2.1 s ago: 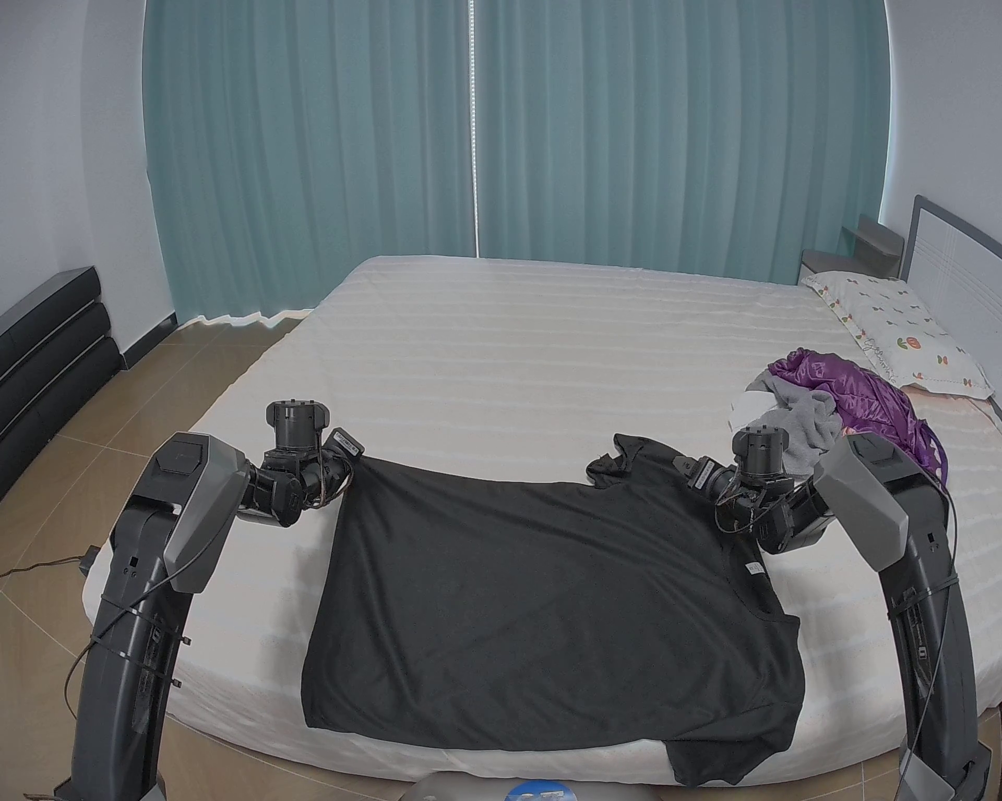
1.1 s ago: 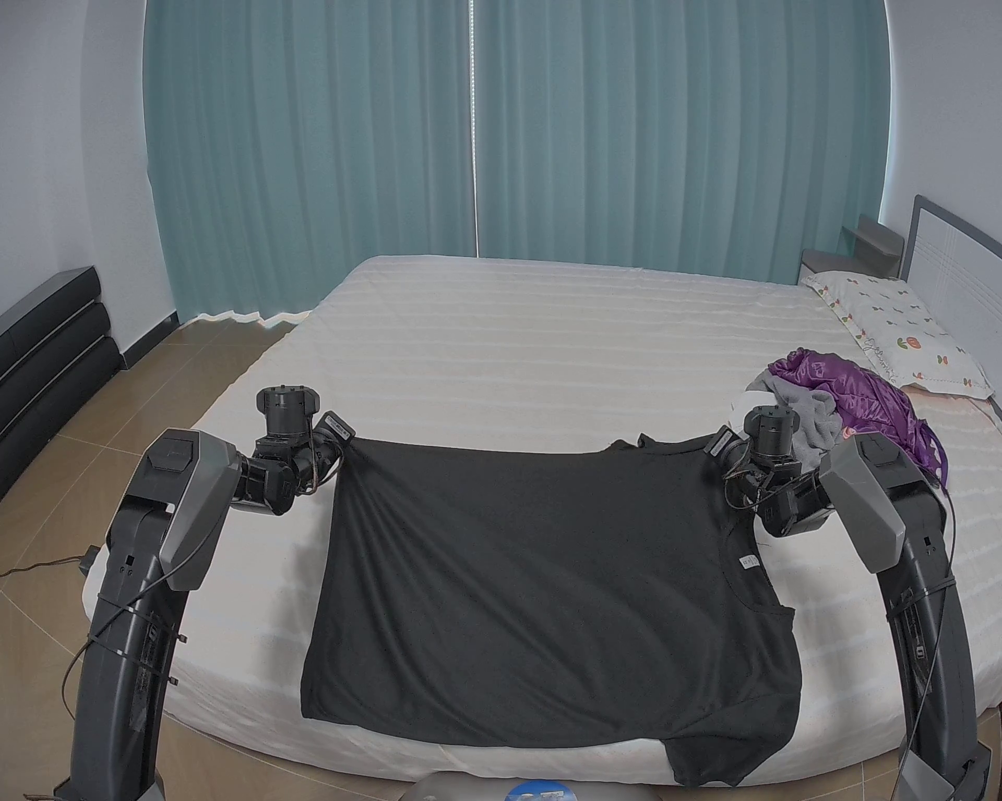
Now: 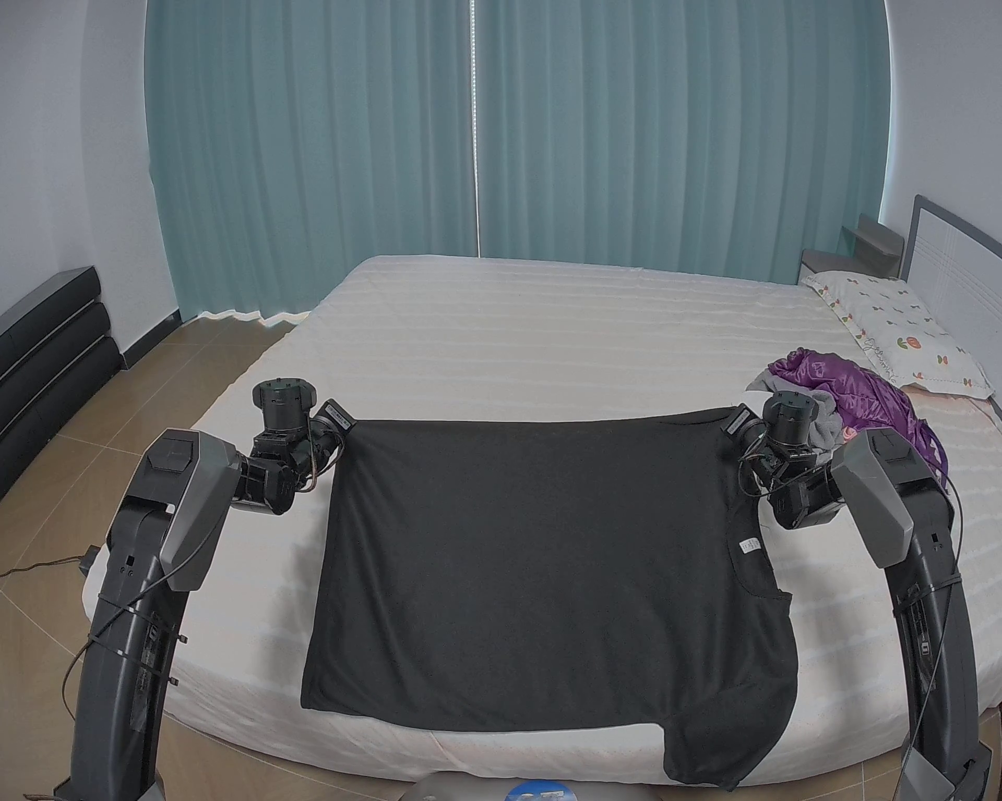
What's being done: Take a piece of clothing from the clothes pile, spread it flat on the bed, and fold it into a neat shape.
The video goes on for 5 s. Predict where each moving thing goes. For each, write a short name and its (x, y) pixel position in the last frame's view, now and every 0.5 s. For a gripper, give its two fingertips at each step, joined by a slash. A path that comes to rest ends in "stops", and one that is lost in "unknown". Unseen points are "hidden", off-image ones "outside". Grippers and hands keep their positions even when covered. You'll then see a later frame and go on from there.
black T-shirt: (554, 574) (554, 585) (554, 591) (554, 595) (554, 595) (554, 595) (554, 595) (554, 595) (550, 571) (541, 567) (533, 568)
robot's left gripper: (339, 421)/(341, 419) (346, 436)/(348, 434) (350, 448)/(352, 445) (338, 465)/(366, 433) (329, 471)/(361, 431) (310, 499)/(345, 455) (295, 585)/(334, 538) (295, 616)/(335, 568) stops
robot's right gripper: (741, 416)/(743, 418) (732, 439)/(734, 441) (729, 453)/(731, 455) (709, 445)/(743, 473) (726, 436)/(762, 469) (742, 476)/(776, 512) (756, 566)/(786, 609) (752, 612)/(780, 657) stops

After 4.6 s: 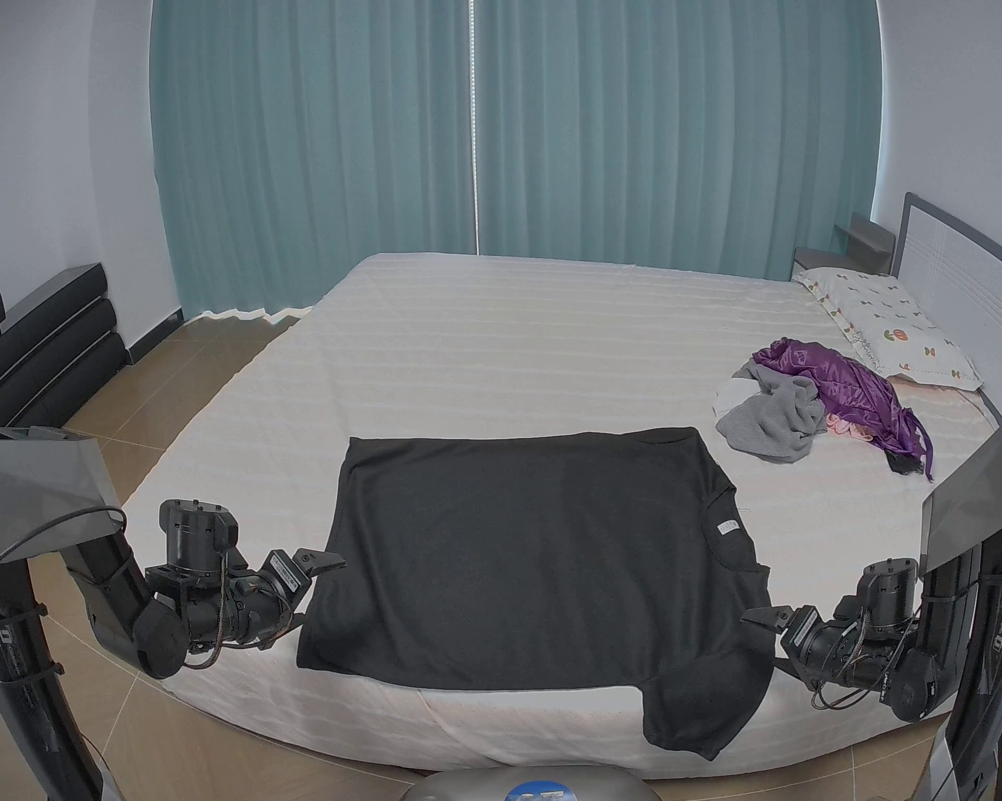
black T-shirt: (539, 566) (531, 569) (524, 571) stops
robot's left gripper: (304, 614)/(340, 560) (300, 615)/(338, 565) (277, 640)/(328, 610) (267, 662)/(324, 648) (257, 652)/(309, 646) (279, 665)/(283, 664) (258, 664)/(308, 658) (278, 661)/(289, 660) (277, 667)/(280, 667) (270, 668)/(273, 668) (268, 672)/(272, 672)

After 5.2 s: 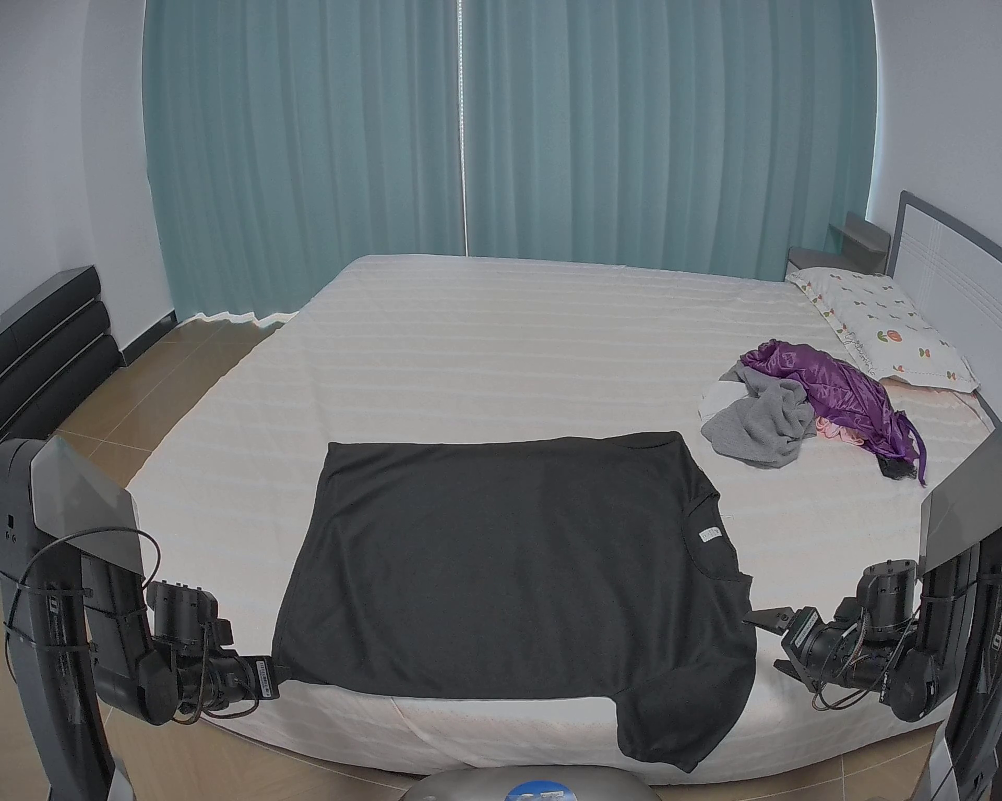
robot's left gripper: (257, 671)/(286, 670) (257, 669)/(315, 667) (266, 661)/(319, 659) (282, 663)/(286, 663) (282, 655)/(285, 654) stops
robot's right gripper: (748, 619)/(778, 662) (748, 618)/(778, 661) (748, 617)/(778, 660) (747, 618)/(778, 661) (728, 620)/(767, 653) (740, 615)/(742, 617) (740, 576)/(742, 577) (731, 560)/(742, 570) (731, 592)/(765, 624) (709, 641)/(749, 663) (697, 633)/(739, 654)

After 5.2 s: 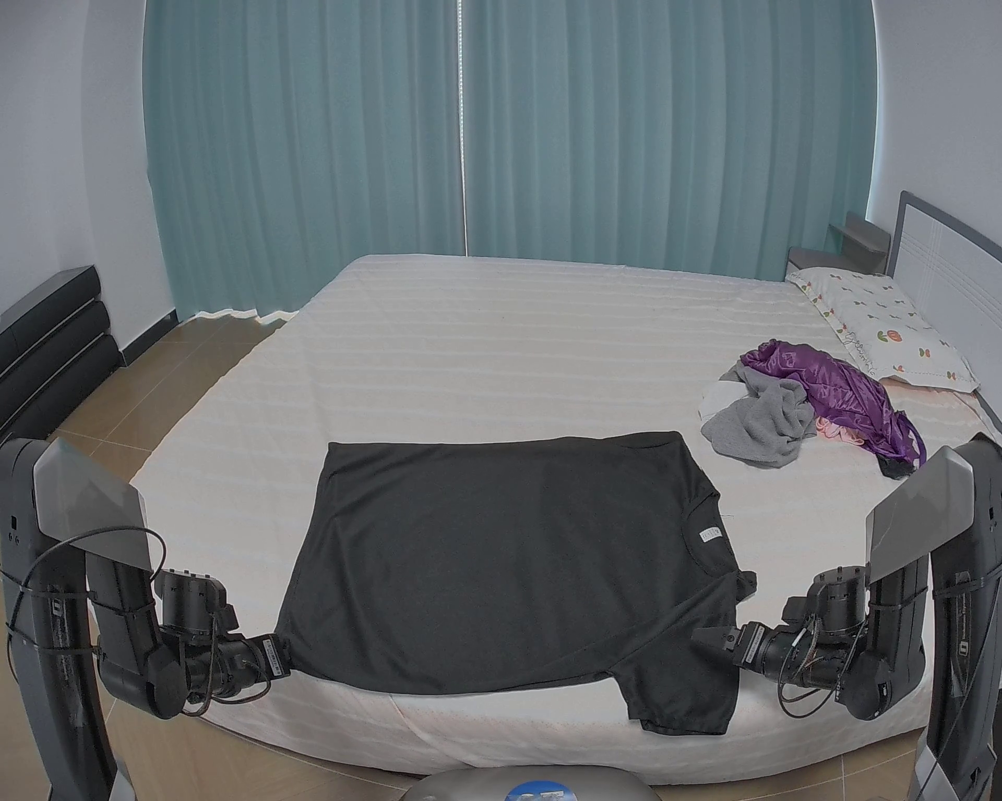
black T-shirt: (518, 568) (518, 568) (520, 566) (521, 565) (524, 572) (528, 584) (532, 596) (534, 603) (534, 599) (536, 584) (537, 569)
robot's left gripper: (282, 653)/(285, 653) (282, 654)/(285, 653) (277, 648)/(281, 647) (264, 639)/(268, 638) (260, 645)/(263, 645) (252, 658)/(256, 658) (245, 671)/(249, 672) (240, 679)/(244, 680) (238, 684)/(242, 685) (239, 646)/(243, 646) (252, 588)/(255, 587)
robot's right gripper: (697, 634)/(740, 655) (730, 648)/(733, 649) (748, 657)/(750, 659) (761, 667)/(763, 668) (767, 701)/(769, 702) (783, 706)/(785, 706) (792, 714)/(794, 714) (800, 723)/(803, 722) (808, 722)/(811, 721) (812, 694)/(814, 694) (800, 618)/(802, 618)

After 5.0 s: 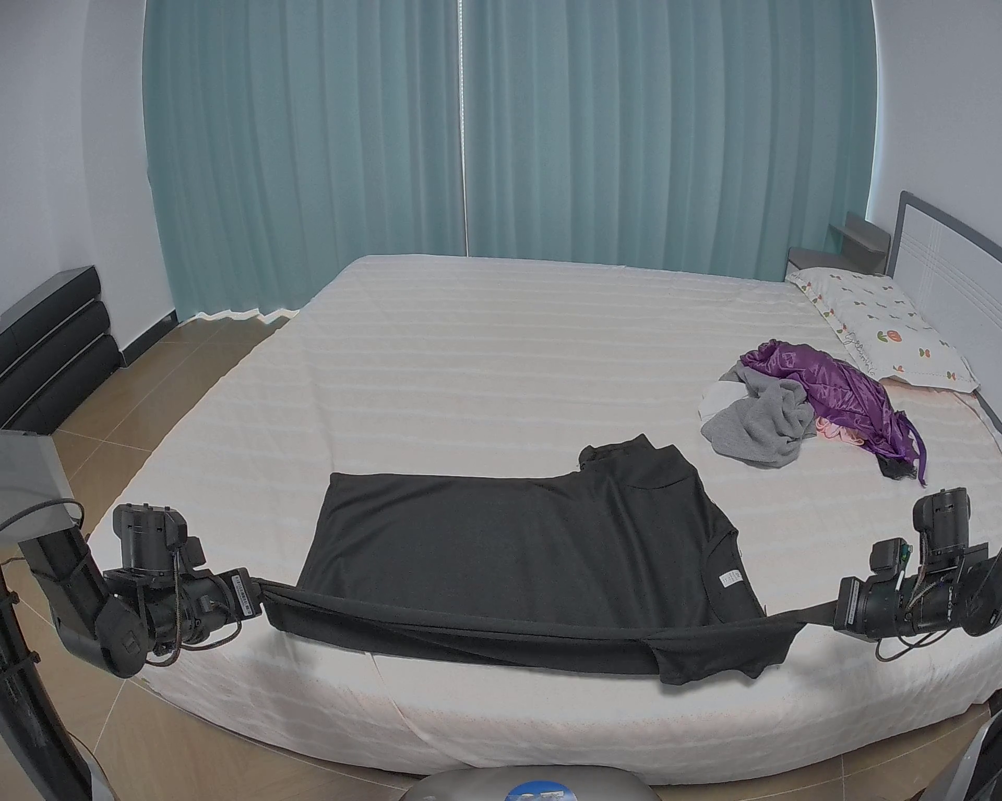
black T-shirt: (537, 569) (537, 571) (537, 569) (536, 568) (535, 568) (534, 568) (534, 568) (534, 581) (534, 595) stops
robot's left gripper: (252, 588)/(255, 587) (256, 597)/(260, 596) (258, 582)/(262, 581) (271, 576)/(275, 575) (286, 575)/(290, 574) (288, 580)/(312, 569) (270, 585)/(319, 553) (267, 583)/(306, 533) (305, 631)/(354, 586) (302, 622)/(359, 588) (298, 571)/(341, 522)
robot's right gripper: (800, 618)/(802, 618) (805, 612)/(807, 613) (795, 602)/(797, 603) (777, 575)/(779, 576) (759, 568)/(762, 569) (751, 580)/(754, 582) (733, 558)/(771, 589) (732, 544)/(757, 587) (725, 581)/(748, 627) stops

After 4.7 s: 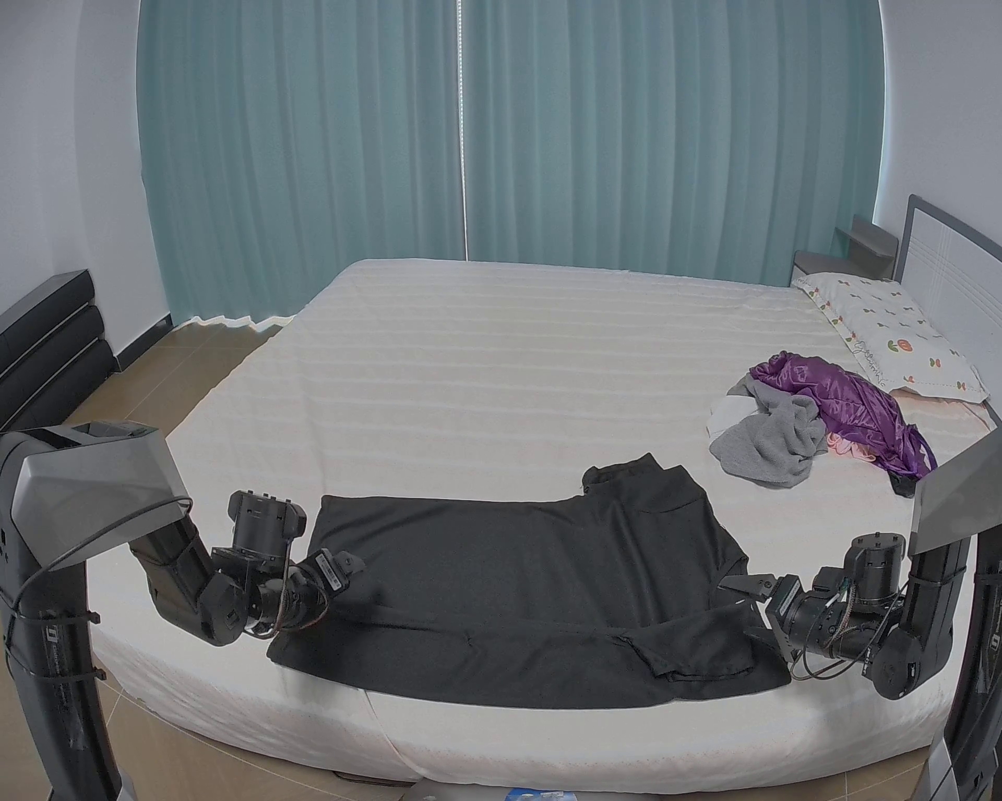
robot's left gripper: (304, 601)/(358, 564) (288, 558)/(323, 504) (289, 595)/(334, 550) (301, 596)/(333, 573) (302, 585)/(305, 582) (303, 585)/(306, 582) (304, 586)/(307, 584) (304, 588)/(307, 586) (304, 590)/(307, 588) (287, 592)/(290, 590) (266, 603)/(269, 600)
robot's right gripper: (724, 584)/(748, 629) (721, 586)/(745, 631) (721, 591)/(745, 635) (721, 591)/(746, 635) (722, 592)/(756, 622) (713, 584)/(749, 604) (708, 584)/(744, 599) (714, 598)/(740, 605) (738, 604)/(740, 604) (755, 604)/(757, 605) (778, 611)/(780, 612)

